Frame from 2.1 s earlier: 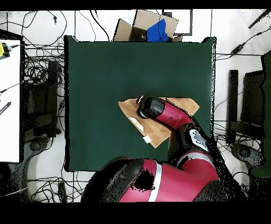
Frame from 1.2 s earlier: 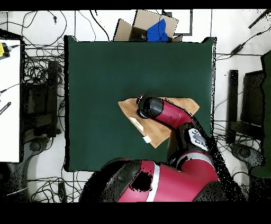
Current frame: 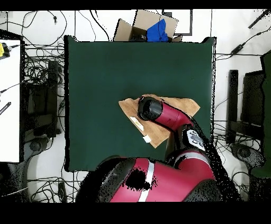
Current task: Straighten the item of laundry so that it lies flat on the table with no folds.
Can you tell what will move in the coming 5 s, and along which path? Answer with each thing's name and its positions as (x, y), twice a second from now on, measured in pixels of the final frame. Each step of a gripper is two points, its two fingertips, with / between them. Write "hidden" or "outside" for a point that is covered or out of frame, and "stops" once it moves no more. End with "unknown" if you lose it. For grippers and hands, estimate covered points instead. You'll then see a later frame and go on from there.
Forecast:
gripper: (148, 104)/(148, 104) (148, 105)/(148, 105) (149, 104)/(149, 104) (152, 96)/(152, 96) (151, 85)/(151, 85) (143, 85)/(143, 85) (139, 87)/(139, 87) (138, 89)/(138, 89) (138, 93)/(138, 93) stops

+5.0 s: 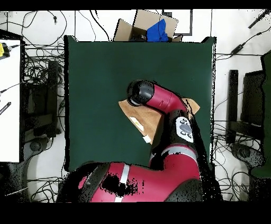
gripper: (138, 92)/(138, 92) (137, 85)/(141, 87) (136, 80)/(144, 84) (136, 79)/(143, 83) (135, 84)/(142, 87) (135, 93)/(142, 96) (140, 92)/(147, 96) (148, 87)/(155, 90) (148, 87)/(156, 91) (146, 93)/(154, 97) (145, 98)/(152, 102)

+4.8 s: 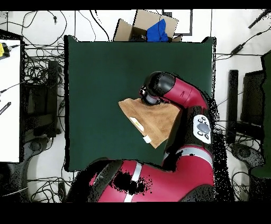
gripper: (145, 97)/(153, 100) (145, 99)/(152, 103) (143, 102)/(150, 106) (139, 104)/(146, 108) (132, 101)/(139, 105) (126, 95)/(133, 99) (121, 85)/(128, 88) (119, 79)/(126, 82) (121, 76)/(129, 80) (124, 76)/(132, 80) (130, 75)/(137, 79)

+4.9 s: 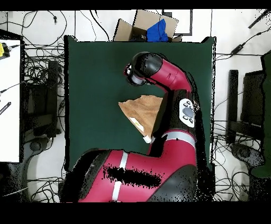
gripper: (129, 76)/(136, 79) (138, 75)/(146, 79) (149, 78)/(157, 82) (160, 92)/(167, 96) (168, 106)/(175, 111) (172, 118)/(178, 123) (166, 125)/(173, 130) (160, 124)/(167, 128) (159, 123)/(166, 128) (159, 123)/(166, 128) (163, 120)/(170, 124)

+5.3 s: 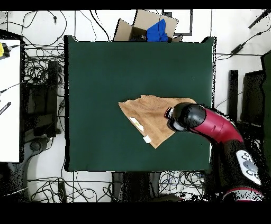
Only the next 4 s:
gripper: (168, 116)/(176, 120) (182, 108)/(190, 109) (191, 106)/(199, 105) (196, 98)/(204, 95) (194, 92)/(202, 88) (194, 94)/(202, 90) (195, 94)/(203, 90) (203, 97)/(210, 92) (219, 98)/(225, 92)

